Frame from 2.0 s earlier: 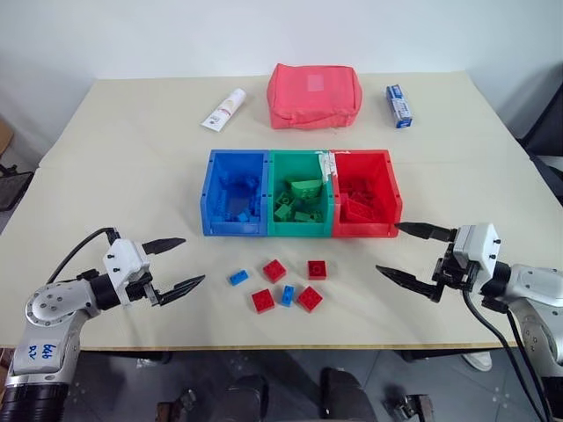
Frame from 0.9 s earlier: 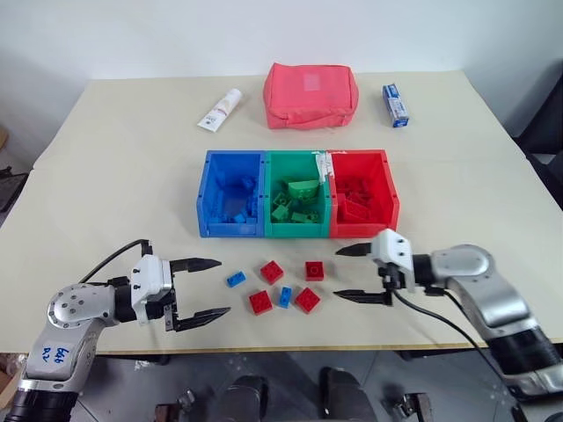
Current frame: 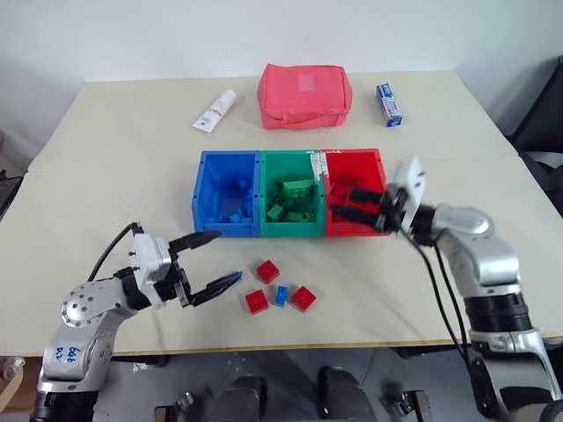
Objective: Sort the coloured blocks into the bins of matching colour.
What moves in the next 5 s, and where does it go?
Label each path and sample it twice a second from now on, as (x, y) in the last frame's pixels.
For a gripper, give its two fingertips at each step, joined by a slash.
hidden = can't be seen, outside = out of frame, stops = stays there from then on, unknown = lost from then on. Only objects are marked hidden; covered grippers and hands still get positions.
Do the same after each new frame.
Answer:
red square block: (340, 193) (351, 194) (352, 193) (347, 192) (346, 192) (348, 193) (347, 193) (349, 194) (351, 194) (354, 195) (356, 196)
red square block: (303, 298) (304, 300) (305, 299) (306, 283) (318, 244) (349, 191) (347, 191) (350, 191) (352, 191) (356, 191) (358, 192)
small blue block: (281, 295) (282, 297) (283, 297) (279, 296) (278, 296) (280, 298) (278, 296) (280, 296) (281, 296) (260, 252) (234, 195)
left gripper: (223, 233)/(243, 273) (216, 228)/(236, 265) (227, 258)/(232, 303) (231, 260)/(237, 305) (230, 248)/(242, 291) (218, 229)/(238, 264) (212, 253)/(222, 296) (246, 270)/(254, 303) (281, 287)/(286, 309) (257, 246)/(265, 260) (228, 191)/(244, 200)
right gripper: (348, 192)/(329, 207) (381, 156)/(356, 185) (367, 249)/(361, 291) (320, 265)/(315, 300) (325, 238)/(317, 256) (366, 158)/(346, 178) (379, 244)/(373, 287) (378, 255)/(371, 300) (377, 265)/(369, 313) (382, 244)/(369, 291) (387, 222)/(367, 266)

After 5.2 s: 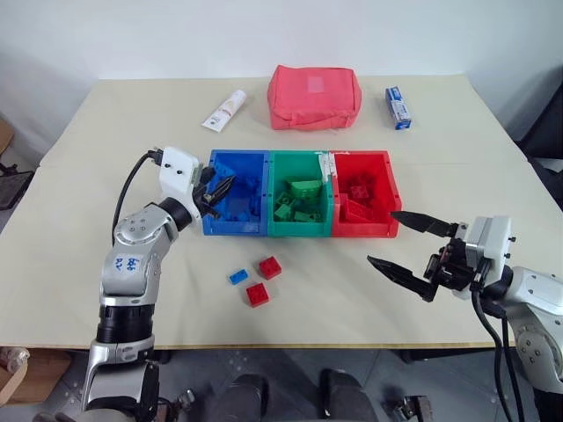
small blue block: (223, 172) (225, 191) (224, 195) (224, 195) (225, 195) hidden hidden hidden (222, 195) (224, 195) (227, 195)
red square block: (257, 295) (256, 295) (254, 296) (255, 295) (268, 275) (328, 192) (354, 185) (348, 188) (345, 187) (348, 188) (350, 188)
left gripper: (216, 170)/(235, 176) (214, 208)/(226, 234) (205, 262)/(203, 309) (241, 278)/(243, 312) (267, 265)/(275, 286) (323, 184)/(337, 202) (347, 163)/(358, 191) (281, 186)/(294, 228) (235, 229)/(246, 269) (258, 241)/(270, 278) (281, 245)/(293, 273)
right gripper: (390, 214)/(367, 256) (381, 224)/(364, 268) (371, 238)/(362, 286) (363, 260)/(359, 310) (373, 264)/(367, 313) (432, 218)/(400, 249) (431, 218)/(396, 248) (401, 226)/(376, 265) (376, 241)/(363, 289) (375, 255)/(364, 304) (384, 261)/(370, 306)

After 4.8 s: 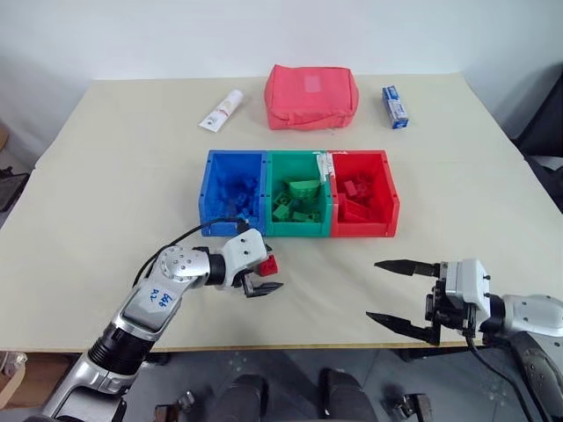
red square block: (360, 191) (362, 191) (362, 191) (353, 189) (343, 187) (358, 190) stops
red square block: (349, 188) (352, 188) (351, 188) (343, 187) (333, 185) (347, 188) stops
red square block: (267, 266) (289, 249) (362, 164) (356, 181) (351, 193) (365, 198) stops
small blue block: hidden (238, 277) hidden hidden (225, 281) (235, 278) (232, 279) (234, 279) (225, 186) (225, 175) (227, 189)
left gripper: (272, 249)/(284, 284) (295, 238)/(307, 258) (369, 153)/(384, 171) (317, 177)/(330, 206) (256, 199)/(268, 242) (163, 255)/(180, 289) (230, 251)/(250, 283) (243, 273)/(248, 283) (227, 180)/(237, 187) (225, 165)/(249, 182) (194, 188)/(216, 218)
right gripper: (374, 264)/(365, 313) (398, 257)/(377, 296) (470, 232)/(424, 253) (430, 235)/(395, 266) (380, 236)/(360, 280) (343, 251)/(340, 303) (349, 264)/(348, 313) (355, 262)/(351, 310) (394, 219)/(370, 260) (405, 209)/(377, 246) (396, 212)/(373, 252)

